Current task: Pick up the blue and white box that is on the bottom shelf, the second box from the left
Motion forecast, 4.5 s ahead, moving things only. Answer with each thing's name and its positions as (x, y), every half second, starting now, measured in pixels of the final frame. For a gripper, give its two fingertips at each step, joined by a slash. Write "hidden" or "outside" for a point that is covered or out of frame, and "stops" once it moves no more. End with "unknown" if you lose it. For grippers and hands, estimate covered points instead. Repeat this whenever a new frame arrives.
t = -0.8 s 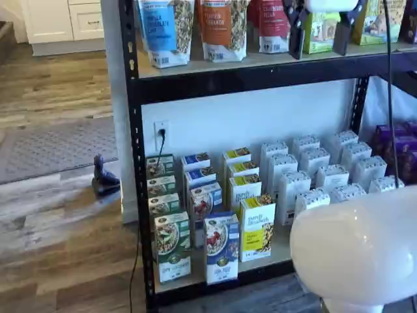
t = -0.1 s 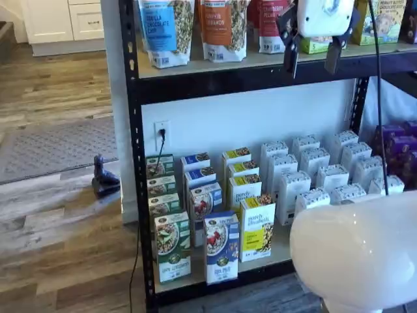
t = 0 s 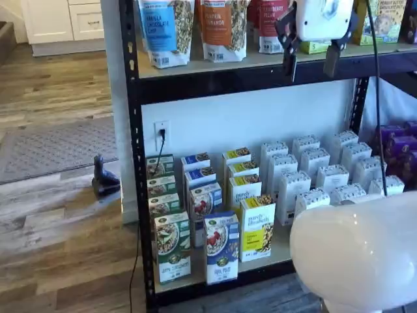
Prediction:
robot gripper: (290, 80)/(329, 76) (282, 108)/(321, 102) (274, 135)/(311, 127) (266, 160)/(301, 152) (261, 184)/(295, 175) (256, 204)/(289, 195) (249, 215)/(282, 205) (241, 218)/(273, 209) (234, 217)/(264, 208) (233, 220)/(261, 212)

